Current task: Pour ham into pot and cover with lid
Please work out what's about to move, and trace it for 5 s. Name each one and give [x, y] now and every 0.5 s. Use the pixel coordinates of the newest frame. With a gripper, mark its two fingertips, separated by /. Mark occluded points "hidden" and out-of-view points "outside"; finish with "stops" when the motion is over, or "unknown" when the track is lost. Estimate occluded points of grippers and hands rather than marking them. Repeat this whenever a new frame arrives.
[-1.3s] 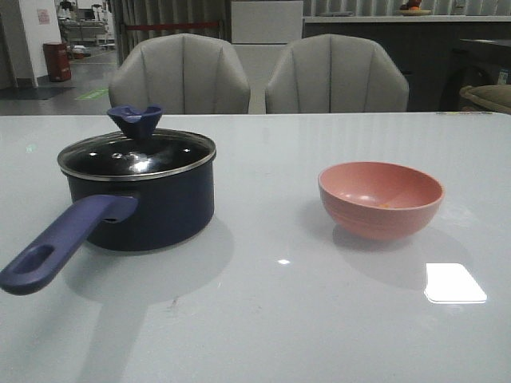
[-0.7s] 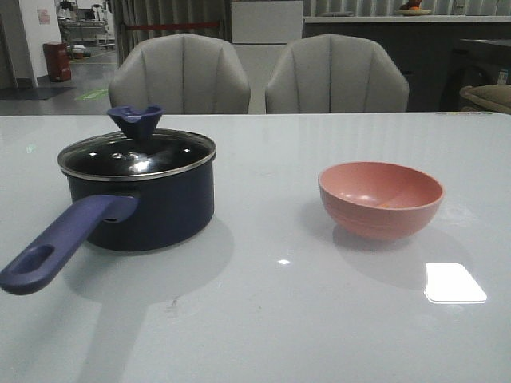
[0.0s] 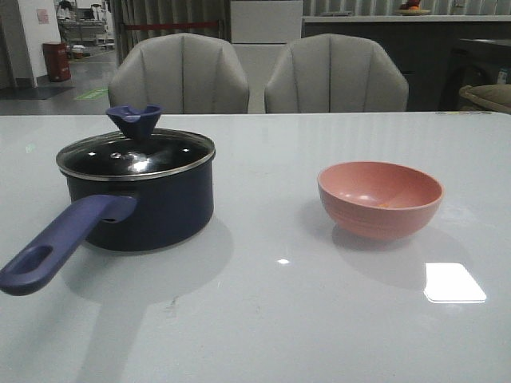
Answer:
glass pot lid with blue knob: [137, 148] [137, 148] [137, 148] [137, 148] [137, 148] [137, 148] [137, 148] [137, 148] [136, 143] [102, 122] [50, 93]
black robot gripper: outside outside outside outside outside [46, 58]/[131, 55] [100, 103]/[181, 105] [105, 135]/[183, 136] [108, 129]/[176, 129] [72, 104]/[137, 107] [13, 73]/[83, 79]

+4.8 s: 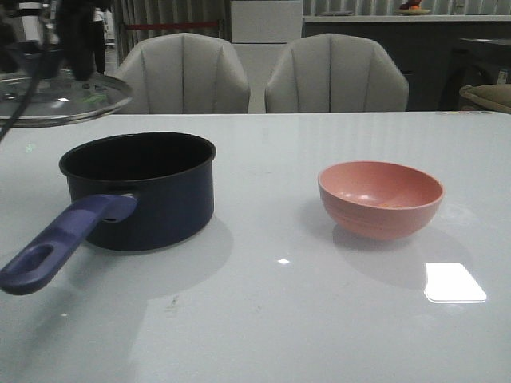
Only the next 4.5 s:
glass pot lid with blue knob: [50, 93] hidden hidden hidden [8, 223] stops

